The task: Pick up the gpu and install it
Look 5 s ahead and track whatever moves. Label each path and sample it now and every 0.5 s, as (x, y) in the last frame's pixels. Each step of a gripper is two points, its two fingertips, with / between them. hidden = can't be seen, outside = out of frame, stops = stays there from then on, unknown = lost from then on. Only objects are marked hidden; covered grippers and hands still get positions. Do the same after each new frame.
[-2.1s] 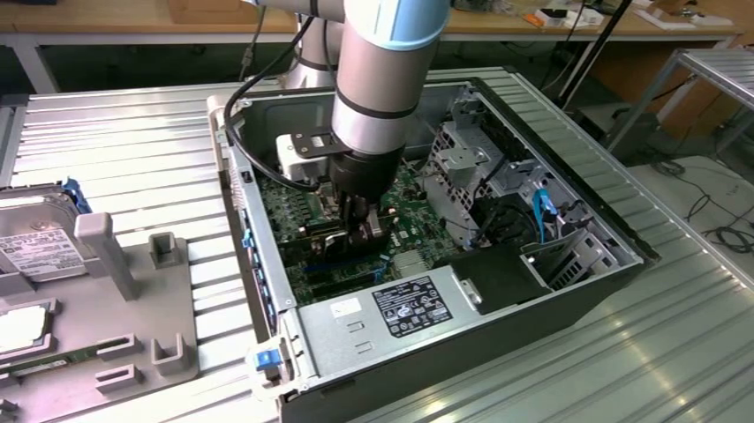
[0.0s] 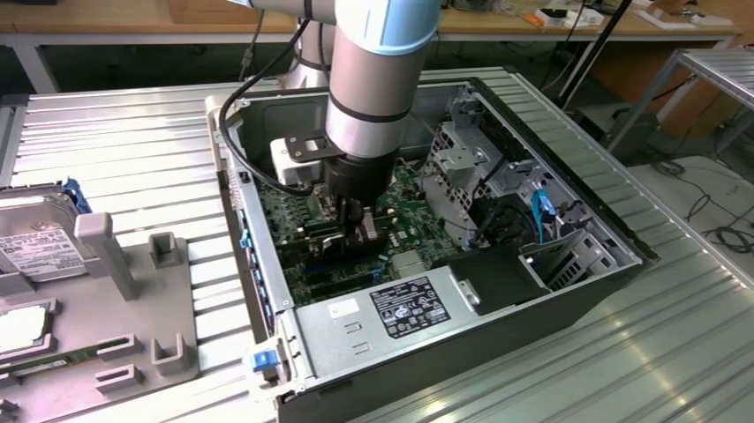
gripper: (340, 239)/(344, 249) (340, 239)/(344, 249) (340, 239)/(344, 249) (339, 237)/(345, 251) (337, 231)/(347, 256) (337, 227)/(348, 256) (338, 216)/(350, 245) (340, 205)/(352, 235) stops

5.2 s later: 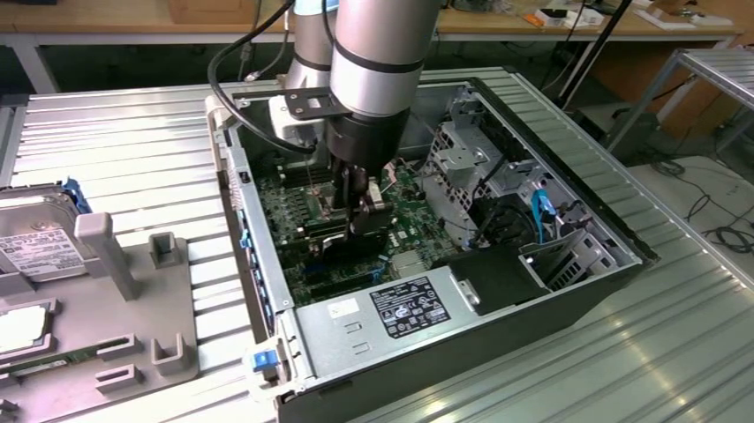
gripper: (340, 206)/(352, 235) (344, 218)/(347, 225) (346, 221)/(346, 222) (345, 227)/(345, 227) (339, 236)/(339, 236) (339, 237)/(339, 237) (339, 236)/(339, 237) (340, 227)/(340, 227) (341, 217)/(341, 217) stops

